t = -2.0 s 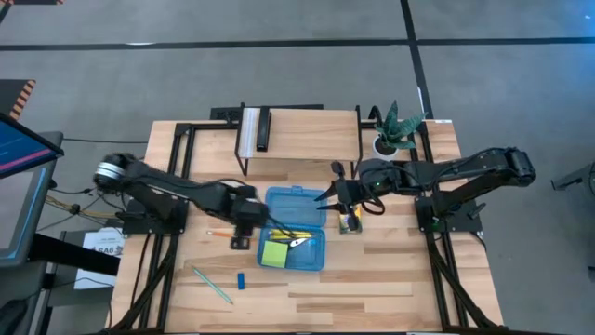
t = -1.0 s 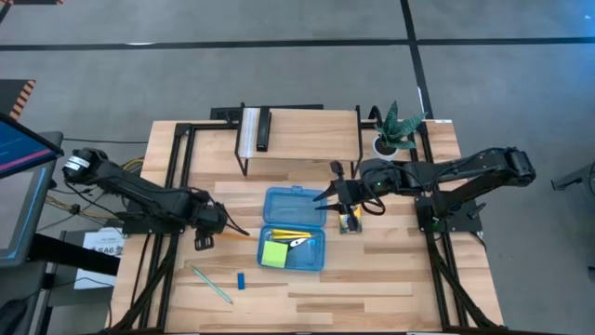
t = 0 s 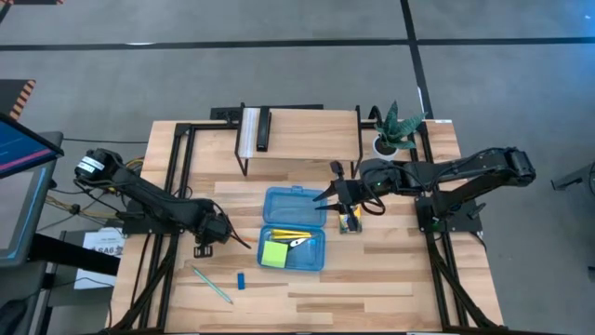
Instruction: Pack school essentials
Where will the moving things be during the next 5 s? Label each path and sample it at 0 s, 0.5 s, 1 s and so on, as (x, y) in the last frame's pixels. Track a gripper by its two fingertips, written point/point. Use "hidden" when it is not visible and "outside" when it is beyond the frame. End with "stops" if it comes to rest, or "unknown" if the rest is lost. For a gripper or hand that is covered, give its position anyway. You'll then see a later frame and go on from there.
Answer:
orange pencil: (232, 235) (232, 227) (231, 224) (263, 227) (290, 238) (294, 242) stops
robot's left gripper: (210, 232)/(210, 236) (206, 234)/(206, 234) (205, 232)/(205, 232) (235, 234)/(235, 234) (264, 233)/(264, 233) (268, 231)/(267, 234) (242, 234)/(240, 239) (200, 256)/(199, 263) (195, 265)/(191, 274) (194, 262)/(190, 271) (193, 268)/(192, 270)

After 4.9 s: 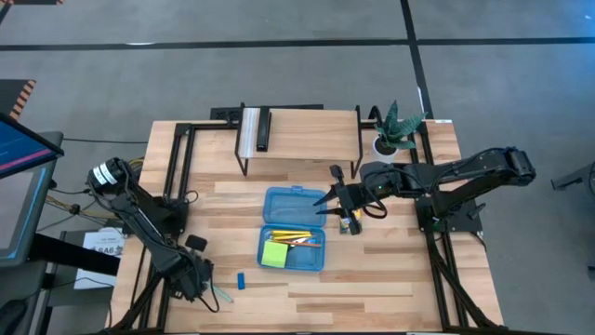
teal pencil: (212, 286) (215, 278) (227, 275) (259, 249) (284, 239) stops
robot's left gripper: (193, 267)/(192, 271) (194, 269)/(194, 269) (207, 266)/(207, 266) (253, 256)/(253, 256) (267, 237)/(267, 237) (265, 234)/(264, 236) (251, 231)/(249, 238) (249, 251)/(248, 258) (240, 253)/(241, 259) (241, 265)/(243, 274) (245, 271)/(248, 281)

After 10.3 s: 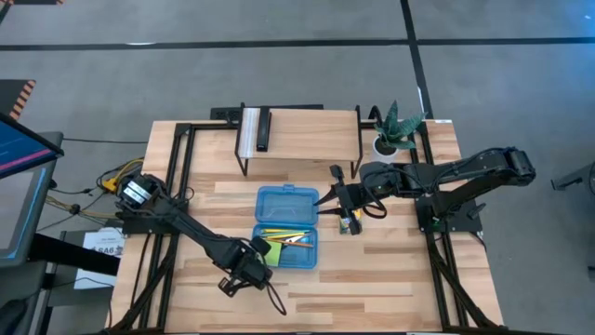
robot's left gripper: (253, 268)/(251, 270) (253, 267)/(251, 270) (255, 266)/(251, 271) (253, 268)/(249, 273) (254, 272)/(253, 273) (257, 261)/(257, 261) (278, 231)/(278, 232) (280, 231)/(278, 237) (272, 226)/(270, 235) (280, 225)/(278, 232) (272, 212)/(270, 219)

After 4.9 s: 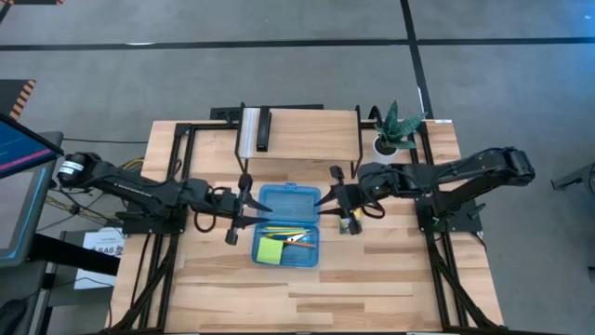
robot's right gripper: (317, 215)/(315, 207) (307, 212)/(306, 205) (337, 202)/(339, 196) (351, 204)/(355, 196) (350, 211)/(362, 197) (350, 217)/(363, 200) (352, 222)/(363, 204) (348, 222)/(360, 204) (341, 215)/(359, 205) (341, 218)/(360, 207) (347, 216)/(365, 205)

